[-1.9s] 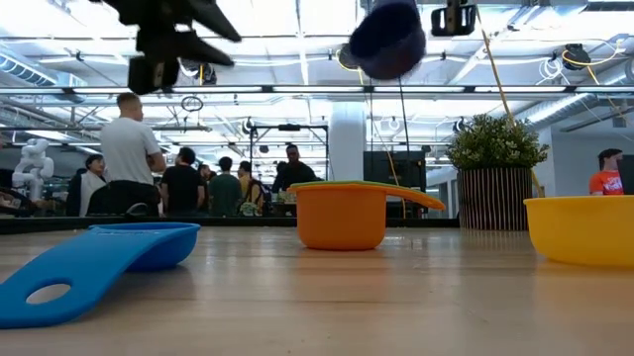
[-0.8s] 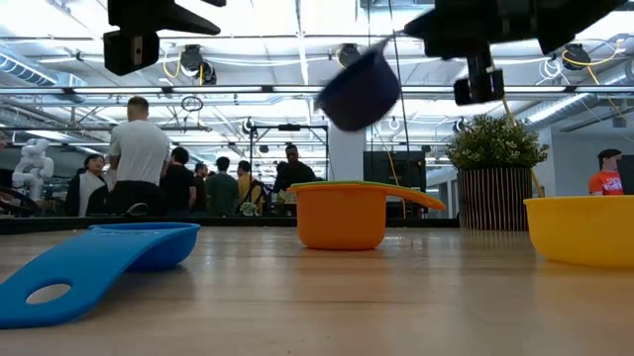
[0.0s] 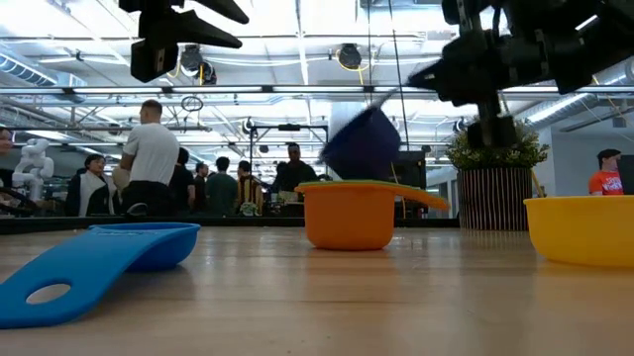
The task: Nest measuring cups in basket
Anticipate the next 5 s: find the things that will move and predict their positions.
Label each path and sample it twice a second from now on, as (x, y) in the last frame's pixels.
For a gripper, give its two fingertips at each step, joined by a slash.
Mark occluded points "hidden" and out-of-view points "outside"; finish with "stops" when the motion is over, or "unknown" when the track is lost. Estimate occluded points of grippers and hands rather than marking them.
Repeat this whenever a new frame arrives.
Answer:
purple measuring cup: (363, 144) (343, 142) (347, 158) (348, 164) (352, 179) (355, 196) stops
robot's left gripper: (242, 44)/(247, 23) (247, 35)/(253, 13) (247, 35)/(253, 13) (247, 37)/(252, 14) (247, 36)/(252, 14) (247, 36)/(252, 14) (247, 36)/(252, 14) (247, 37)/(252, 14) (247, 35)/(253, 13) (257, 27)/(264, 4) (260, 34)/(266, 13)
robot's right gripper: (400, 76)/(400, 76) (385, 84)/(385, 84) (387, 91)/(387, 94) (389, 100)/(390, 104) (402, 116)/(414, 147) (423, 152)/(446, 190) (429, 110)/(446, 151) (486, 98)/(498, 136) (581, 89)/(575, 135) (631, 72)/(606, 126) (591, 8)/(569, 72)

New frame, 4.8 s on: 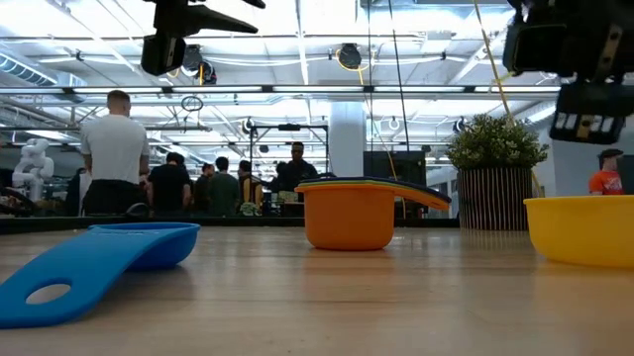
yellow measuring cup: (596, 228) (596, 228) (596, 228) (596, 228) (596, 228) (596, 228) (596, 227) (566, 198) (521, 145) (501, 71) (495, 45)
robot's left gripper: (258, 30)/(265, 8) (261, 41)/(267, 21) (254, 52)/(261, 34) (252, 49)/(259, 29) (244, 38)/(250, 16) (241, 35)/(247, 13) (240, 35)/(247, 13) (241, 31)/(247, 7) (246, 26)/(252, 3) (258, 42)/(274, 0) (265, 33)/outside
robot's right gripper: (621, 22)/(597, 86) (509, 12)/(506, 70) (575, 7)/(544, 74) (568, 78)/(535, 116) (563, 155)/(529, 188) (595, 183)/(557, 216) (595, 188)/(564, 212) (632, 229)/(629, 231) (587, 142)/(586, 142) (539, 34)/(539, 34) (543, 17)/(543, 17)

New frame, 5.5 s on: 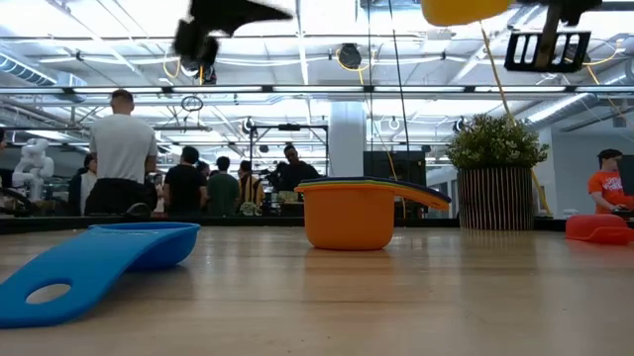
robot's left gripper: (294, 14)/outside (379, 0)/outside outside outside outside outside outside outside outside outside outside

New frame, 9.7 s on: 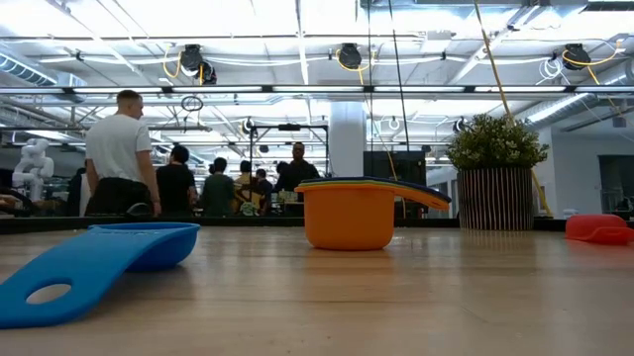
yellow measuring cup: hidden hidden hidden (319, 42) (340, 95) (345, 138) (343, 156) (345, 164) (350, 176) (359, 188) (358, 189)
robot's right gripper: outside outside outside outside (392, 52)/(392, 52) (390, 84)/(390, 84) (387, 103)/(387, 103) (391, 114)/(392, 122) (406, 148)/(414, 167) (423, 175)/(440, 205) (420, 162)/(436, 193)

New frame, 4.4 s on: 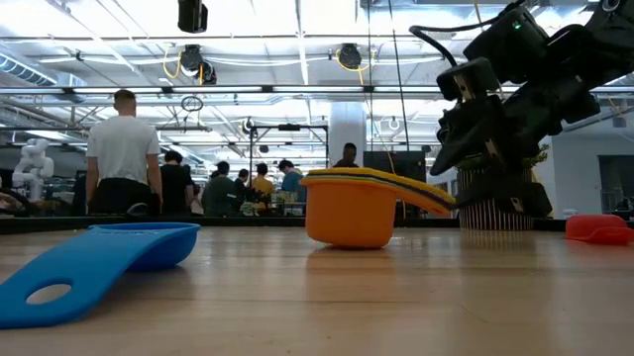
robot's left gripper: outside outside outside (281, 0)/outside outside outside outside outside (286, 2)/outside stops
robot's right gripper: (423, 173)/(438, 202) (419, 172)/(436, 202) (470, 98)/(485, 137) outside outside outside outside outside outside outside outside

